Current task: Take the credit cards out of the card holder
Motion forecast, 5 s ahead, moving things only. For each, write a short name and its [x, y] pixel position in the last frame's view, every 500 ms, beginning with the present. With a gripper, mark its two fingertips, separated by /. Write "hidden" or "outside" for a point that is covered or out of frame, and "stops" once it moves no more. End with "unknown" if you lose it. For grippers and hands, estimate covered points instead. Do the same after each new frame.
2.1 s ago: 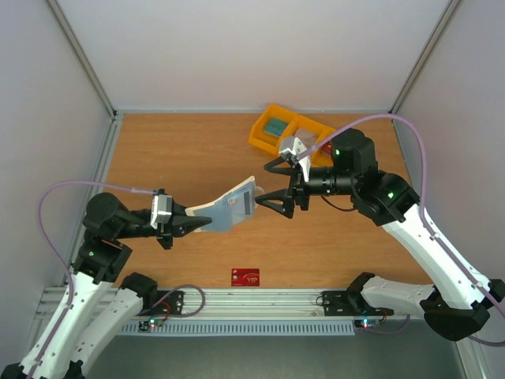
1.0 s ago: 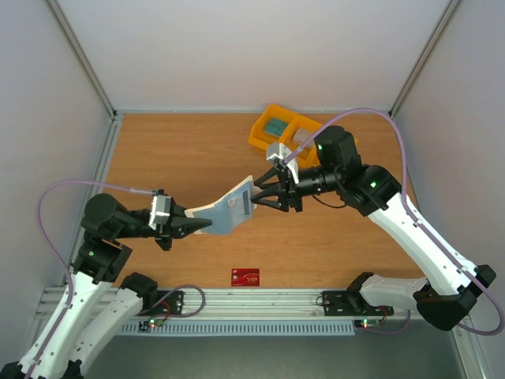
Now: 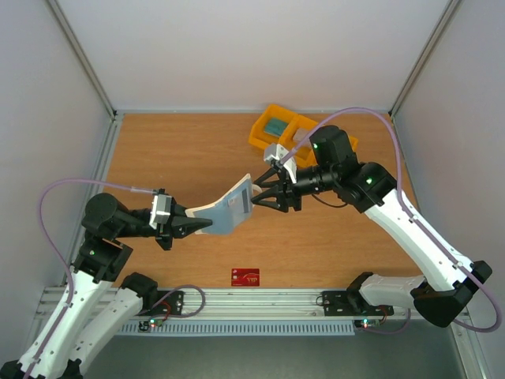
cream card holder with clear sleeves: [224, 208] [226, 207] [225, 195] [224, 188] [230, 171] [233, 157] [229, 157] [224, 160] stops
white floral credit card: [239, 204] [244, 208] [233, 205] [235, 192] [239, 175] [240, 160] [234, 160] [231, 164] [229, 163] [227, 162] [222, 163]
robot's left gripper: [211, 217]/[211, 217] [211, 214]/[211, 214] [211, 199]/[211, 199] [208, 188]/[211, 197] [185, 168]/[198, 186] [219, 173]/[225, 183] [219, 162]/[232, 175] [216, 160]/[231, 172] [217, 160]/[235, 175] [210, 158]/[233, 175] [215, 161]/[231, 174]
robot's right gripper: [254, 203]/[253, 183] [254, 208]/[251, 184] [242, 207]/[239, 192] [235, 190]/[235, 187] [242, 172]/[243, 170] [241, 161]/[243, 159] [235, 161]/[237, 160] [230, 166]/[232, 164] stops

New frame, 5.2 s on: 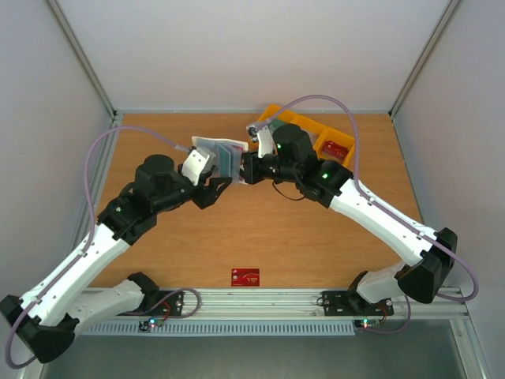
cream card holder with clear sleeves: [221, 159] [218, 160] [214, 163] [217, 163] [221, 176] [222, 183] stops
white floral credit card: [219, 163] [214, 164] [207, 167] [202, 165] [204, 178] [206, 189] [208, 197] [210, 197] [211, 197] [218, 194] [224, 192]
robot's left gripper: [216, 166]/[229, 177] [210, 171]/[220, 182] [210, 167]/[221, 189] [202, 167]/[206, 171] [192, 164]/[212, 190] [211, 194]/[212, 197] [210, 193]/[210, 193] [212, 193]/[213, 193] stops
robot's right gripper: [228, 163]/[230, 162] [228, 162]/[229, 160] [226, 166]/[226, 164] [229, 167]/[229, 165] [233, 182]/[233, 180] [239, 195]/[238, 193] [281, 159]/[288, 147] [226, 197]/[225, 189] [220, 196]/[220, 194] [227, 191]/[227, 191] [235, 189]/[235, 189]

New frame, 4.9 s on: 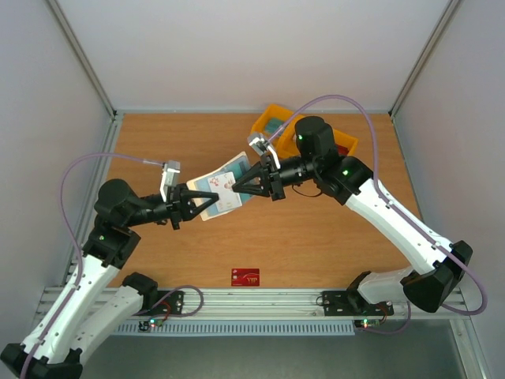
robot's right gripper: [234, 188]/[234, 188] [240, 187]/[239, 182] [236, 193]/[235, 191] [237, 192]/[237, 192] [243, 188]/[243, 188] [244, 190]/[244, 190] [245, 192]/[243, 186] [239, 197]/[238, 192] [238, 197]/[238, 197] [247, 192]/[247, 192] [244, 191]/[244, 191]

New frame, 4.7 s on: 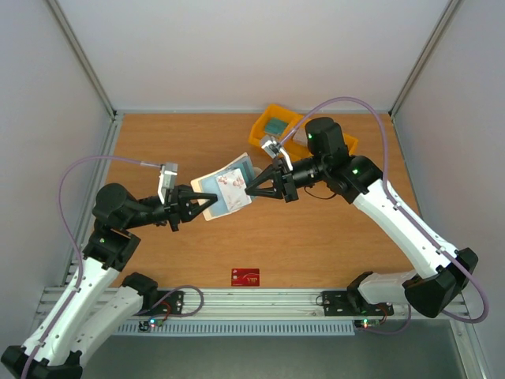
cream card holder with clear sleeves: [226, 187] [222, 185] [221, 186] [221, 188] [220, 191] [222, 191] [224, 196] [222, 203] [221, 207] stops
white floral credit card: [234, 189] [228, 187] [227, 188] [229, 192] [229, 195] [227, 197] [223, 203] [223, 209] stops
robot's left gripper: [214, 193]/[214, 193] [214, 191]/[215, 194] [215, 193]/[215, 194] [216, 197]/[216, 197] [217, 199]/[217, 200] [217, 197]/[217, 198] [218, 202]/[218, 202] [216, 208]/[217, 208] [215, 213]/[216, 213] stops
robot's right gripper: [247, 191]/[247, 191] [241, 190]/[241, 190] [239, 191]/[239, 191] [246, 191]/[245, 189] [243, 194]/[240, 185] [239, 196]/[238, 193] [233, 204]/[231, 199] [224, 206]/[224, 205] [235, 203]/[235, 202] [235, 202]/[234, 200] [240, 202]/[239, 196]

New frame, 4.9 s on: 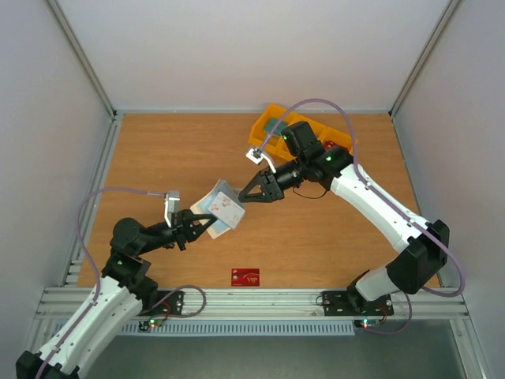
cream card holder with clear sleeves: [218, 208] [216, 208] [215, 208] [213, 207] [216, 205] [219, 202] [222, 199] [222, 199] [221, 200] [216, 198] [205, 194]
white floral credit card: [226, 210] [221, 212] [218, 212] [216, 210] [222, 209] [224, 206] [226, 205] [227, 204] [231, 201] [265, 164] [294, 140]
robot's left gripper: [215, 213]/[215, 213] [214, 213]/[215, 213] [214, 213]/[214, 213] [212, 209]/[214, 214] [213, 208]/[216, 217] [215, 208]/[217, 216] [216, 210]/[216, 210] [216, 209]/[216, 209] [216, 210]/[216, 210] [213, 208]/[214, 208] [204, 202]/[204, 202]
robot's right gripper: [240, 201]/[239, 196] [231, 210]/[231, 207] [221, 211]/[221, 211] [221, 207]/[221, 207] [226, 206]/[226, 206] [230, 203]/[230, 203] [228, 204]/[228, 204] [231, 203]/[231, 202] [237, 200]/[237, 199] [266, 167]/[266, 167] [307, 128]/[307, 128]

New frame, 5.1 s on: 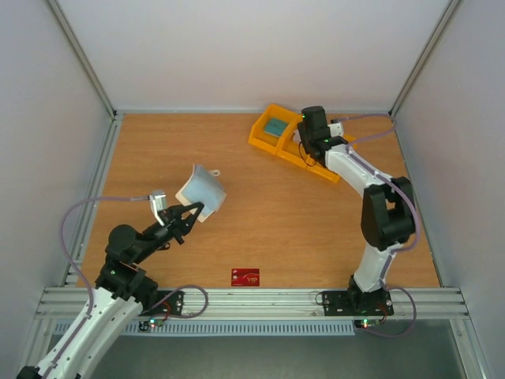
cream card holder with clear sleeves: [201, 193] [196, 192] [194, 191] [193, 191] [192, 191] [191, 191] [197, 192] [214, 204] [229, 217] [235, 194] [226, 185]
robot's left gripper: [200, 201]/[200, 201] [195, 201]/[195, 201] [193, 201]/[193, 201] [192, 200]/[192, 200] [191, 200]/[191, 200] [191, 201]/[191, 201] [195, 202]/[195, 203] [211, 215]/[211, 215] [217, 221]/[217, 222] [218, 203]/[218, 203] [217, 197]/[217, 198]
robot's right gripper: [306, 128]/[306, 128] [307, 125]/[307, 125] [305, 135]/[305, 135] [307, 132]/[307, 136] [304, 125]/[305, 139] [303, 115]/[305, 140] [294, 84]/[312, 104] [261, 140]/[269, 103] [277, 212]/[259, 174] [269, 204]/[265, 167] [247, 202]/[252, 166]

